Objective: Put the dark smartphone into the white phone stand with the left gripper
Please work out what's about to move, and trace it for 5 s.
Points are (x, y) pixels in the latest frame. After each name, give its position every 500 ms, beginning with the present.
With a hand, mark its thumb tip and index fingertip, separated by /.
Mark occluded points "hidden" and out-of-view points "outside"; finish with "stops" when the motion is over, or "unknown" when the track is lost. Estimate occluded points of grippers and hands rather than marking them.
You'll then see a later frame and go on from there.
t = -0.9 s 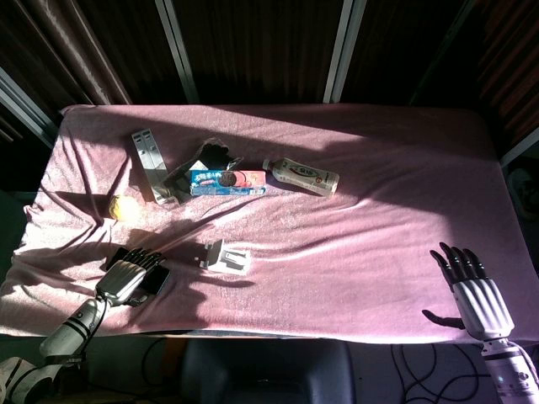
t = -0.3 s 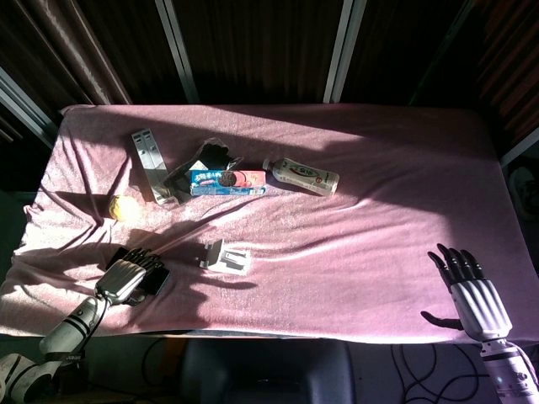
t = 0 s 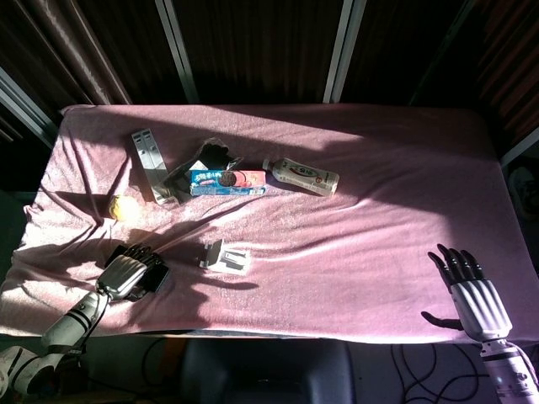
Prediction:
dark smartphone: (137, 269) (137, 268) (136, 267) (136, 264) (140, 250) (150, 239) (189, 241) (200, 242) (205, 242) (207, 243) (210, 243)
left robot hand: (146, 291)/(162, 262) (146, 290)/(163, 262) (145, 289)/(161, 260) (148, 284)/(162, 253) (146, 266)/(153, 233) (152, 254)/(160, 219) (188, 257)/(201, 223) (199, 257)/(211, 224) (204, 256)/(217, 225) stops

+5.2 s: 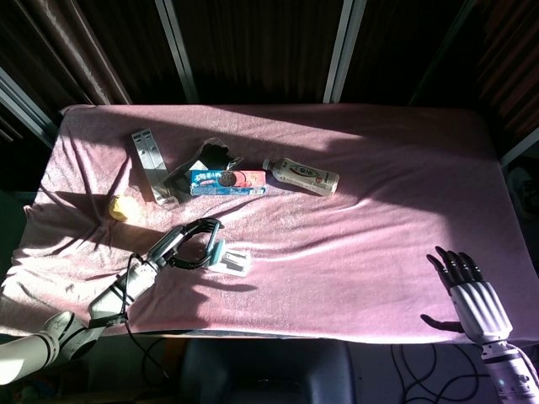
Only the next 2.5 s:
dark smartphone: (211, 242) (216, 246) (217, 248) stops
left robot hand: (209, 257)/(222, 226) (213, 260)/(227, 231) (213, 261)/(225, 229) (213, 259)/(220, 215) (209, 260)/(216, 212) (195, 263)/(199, 213)

